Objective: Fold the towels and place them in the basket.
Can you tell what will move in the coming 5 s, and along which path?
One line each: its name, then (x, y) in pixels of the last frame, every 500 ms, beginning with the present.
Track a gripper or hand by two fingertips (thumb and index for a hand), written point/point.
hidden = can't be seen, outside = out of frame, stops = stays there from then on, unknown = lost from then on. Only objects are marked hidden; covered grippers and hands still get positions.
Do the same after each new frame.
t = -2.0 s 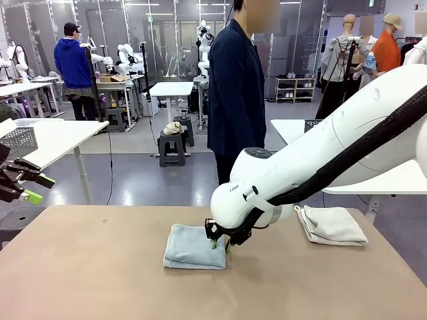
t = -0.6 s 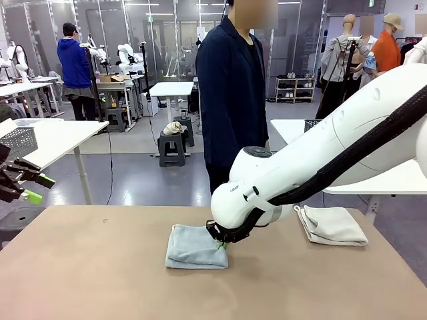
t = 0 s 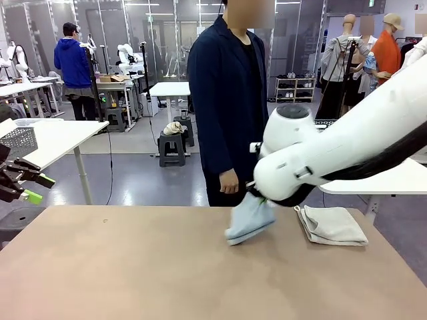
light blue towel: (252, 218) (293, 193) (306, 195) (316, 199) (324, 199) (326, 203) (327, 202) (332, 204) (337, 212) (337, 217) (338, 219)
hand on the left: (237, 191)/(233, 193) (228, 196)/(223, 199) (229, 191)/(225, 193) (234, 185)/(229, 187) (231, 181)/(226, 183) (219, 181)/(215, 184) (190, 184)/(187, 187) (187, 185)/(185, 190) (191, 189)/(189, 194) (202, 193)/(199, 198) (211, 197)/(208, 202)
hand on the right: outside (270, 167)/(269, 171) (274, 168)/(274, 172) (280, 169)/(279, 173) (277, 169)/(277, 173) (270, 170)/(270, 174) (254, 177)/(255, 181) (253, 177)/(254, 181) (258, 182)/(259, 186) (269, 189)/(270, 193) (278, 193)/(279, 198)
robot's right gripper: (264, 200)/(263, 200) (298, 172)/(297, 172) (311, 172)/(310, 172) (320, 179)/(319, 179) (331, 181)/(330, 182) (334, 185)/(333, 185) (334, 184)/(333, 185) (347, 190)/(346, 191) (350, 203)/(349, 203) (350, 212)/(346, 212) (361, 211)/(346, 212)

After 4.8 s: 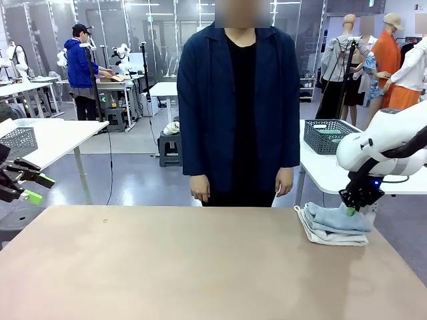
light blue towel: (338, 219) (338, 219) (338, 219) (338, 219) (338, 219) (338, 219) (338, 219) (338, 220) (322, 195) (296, 150) (291, 126)
off-white towel: (332, 226) (332, 226) (332, 226) (332, 226) (332, 226) (332, 226) (332, 226) (332, 227) (318, 204) (293, 164) (290, 141)
hand on the left: (209, 197)/(206, 202) (213, 197)/(210, 202) (219, 197)/(216, 203) (219, 197)/(216, 203) (213, 197)/(210, 202) (213, 197)/(210, 203) (216, 198)/(213, 204) (212, 194)/(208, 200) (223, 187)/(220, 193) (246, 181)/(245, 188) (276, 156)/(275, 166)
hand on the right: (276, 191)/(278, 196) (281, 196)/(282, 200) (286, 197)/(286, 202) (284, 198)/(284, 203) (279, 200)/(280, 205) (283, 202)/(283, 206) (305, 194)/(309, 199) (332, 207)/(349, 210) (326, 190)/(345, 193) (301, 140)/(311, 147) (293, 115)/(300, 121)
robot's right gripper: (357, 213)/(348, 214) (368, 200)/(351, 201) (396, 148)/(369, 151) (411, 113)/(380, 116) (403, 112)/(370, 110) stops

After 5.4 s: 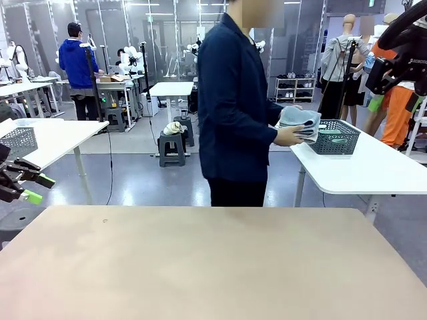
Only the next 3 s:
light blue towel: (299, 119) (312, 124) (325, 130) (330, 131) stops
off-white towel: (298, 131) (312, 135) (325, 138) (330, 140) stops
hand on the left: (304, 126)/(303, 141) (320, 127)/(320, 138) (336, 127)/(336, 135) (341, 123)/(339, 130) (313, 145)/(309, 151) (281, 177)/(275, 182) (293, 173)/(287, 178)
hand on the right: (296, 108)/(302, 111) outside outside outside outside (308, 119)/(308, 123) outside

